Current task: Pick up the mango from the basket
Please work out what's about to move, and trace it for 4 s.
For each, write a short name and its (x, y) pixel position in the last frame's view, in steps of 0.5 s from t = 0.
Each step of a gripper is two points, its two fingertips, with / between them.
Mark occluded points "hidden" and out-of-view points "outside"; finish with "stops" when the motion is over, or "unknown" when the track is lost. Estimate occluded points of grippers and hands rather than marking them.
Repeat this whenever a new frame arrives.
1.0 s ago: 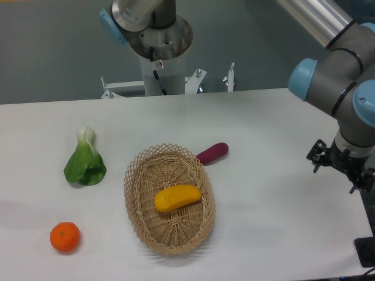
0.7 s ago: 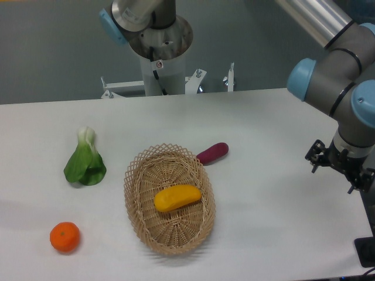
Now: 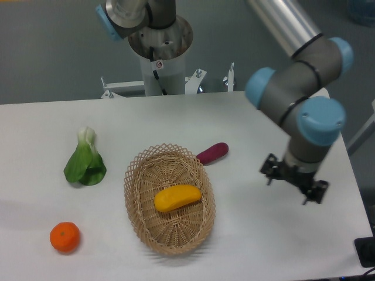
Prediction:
yellow mango: (177, 198) (177, 198) (177, 198) (177, 198) (187, 197) (196, 196) (246, 194) (291, 189) (304, 185)
gripper: (307, 201)/(274, 183) (234, 204)/(207, 183) (183, 209)/(163, 184) (173, 209)/(154, 185) (167, 208)/(161, 201) (179, 205)/(172, 198) (241, 206)/(231, 200) (289, 201)/(278, 195) (300, 197)/(289, 190)

